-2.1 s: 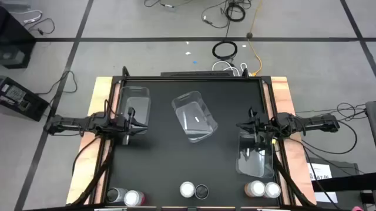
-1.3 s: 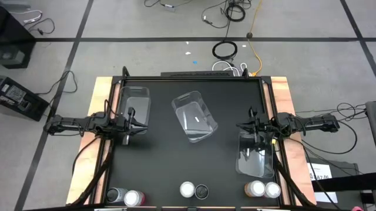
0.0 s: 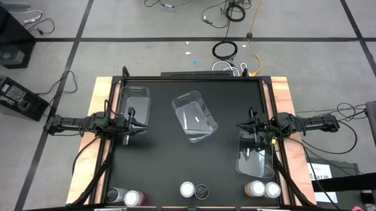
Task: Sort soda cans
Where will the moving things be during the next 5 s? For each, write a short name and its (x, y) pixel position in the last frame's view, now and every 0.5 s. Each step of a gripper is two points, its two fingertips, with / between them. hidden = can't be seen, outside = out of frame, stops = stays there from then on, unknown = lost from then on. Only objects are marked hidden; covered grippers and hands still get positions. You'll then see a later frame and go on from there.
left gripper: (147, 126)/(147, 128) (147, 126)/(147, 128) (147, 126)/(147, 128) (148, 126)/(148, 127) (148, 124)/(148, 126) (148, 124)/(148, 126) (145, 121)/(145, 122) (140, 108)/(140, 110) (138, 111)/(136, 113) (145, 107)/(142, 107) (152, 110)/(143, 108)

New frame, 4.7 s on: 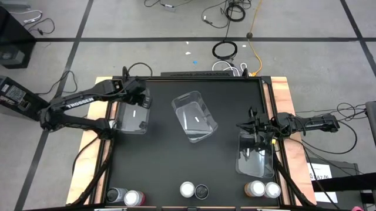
clear plastic container: (133, 110) (133, 110) (133, 110) (135, 113) (147, 125) (157, 130) (159, 127) stops
left gripper: (148, 108)/(142, 107) (154, 111)/(144, 108) (156, 113)/(145, 110) (154, 114)/(149, 113) (163, 123)/(161, 122) (173, 127)/(171, 127) (175, 125)/(173, 125) (175, 124)/(172, 124) (173, 124)/(169, 123) (172, 124)/(166, 123) (172, 128)/(166, 128)

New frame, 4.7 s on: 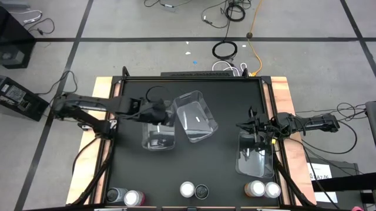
clear plastic container: (196, 116) (196, 116) (196, 116) (196, 116) (196, 116) (196, 116) (196, 116) (196, 118) (193, 120) (192, 124) (192, 125)
left gripper: (171, 124)/(164, 123) (172, 130)/(167, 131) (173, 137)/(170, 138) (173, 138)/(172, 139) (155, 129)/(155, 132) (144, 128)/(144, 130) stops
right gripper: (236, 124)/(236, 125) (234, 122)/(234, 123) (232, 120)/(232, 121) (219, 117)/(219, 118) (204, 117)/(208, 119) (202, 113)/(211, 110) (204, 113)/(211, 110) (207, 113)/(209, 112) (206, 118)/(208, 118) (206, 123)/(208, 123) (206, 125)/(208, 125)

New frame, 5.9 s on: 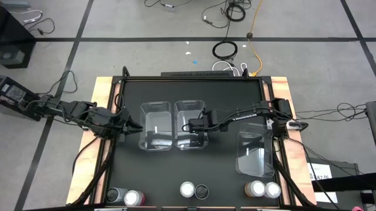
clear plastic container: (256, 151) (256, 151) (256, 151) (256, 151) (256, 151) (256, 151) (255, 150) (250, 142) (234, 124) (226, 120) (225, 121)
right gripper: (204, 125)/(207, 125) (203, 125)/(209, 125) (206, 124)/(212, 124) (212, 127)/(219, 128) (226, 151)/(233, 153) (231, 153)/(240, 155) (235, 153)/(238, 154) (231, 145)/(234, 145) (217, 125)/(219, 125) (209, 121)/(212, 121) (208, 123)/(211, 123)

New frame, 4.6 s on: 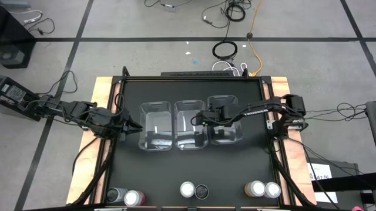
left gripper: (143, 128)/(143, 130) (143, 128)/(143, 130) (143, 128)/(143, 130) (143, 128)/(143, 130) (143, 128)/(143, 130) (144, 125)/(144, 128) (148, 125)/(148, 129) (151, 127)/(151, 130) (154, 127)/(154, 131) stops
right gripper: (208, 121)/(210, 121) (209, 123)/(211, 123) (207, 124)/(213, 124) (209, 121)/(216, 121) (212, 121)/(216, 126) (229, 111)/(226, 121) (238, 119)/(235, 127) (238, 117)/(234, 126) (236, 116)/(231, 126) (236, 120)/(232, 129) (239, 128)/(235, 134)

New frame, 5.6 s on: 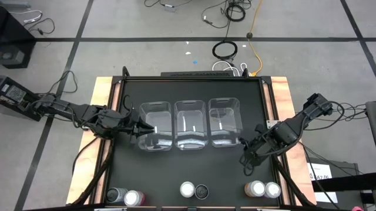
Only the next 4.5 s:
right gripper: (241, 138)/(239, 139) (244, 132)/(242, 133) (243, 134)/(241, 135) (245, 150)/(243, 152) (245, 170)/(245, 174) (250, 178)/(257, 189) (250, 183)/(260, 194) (249, 186)/(260, 194) (247, 189)/(259, 194) (247, 190)/(259, 194)

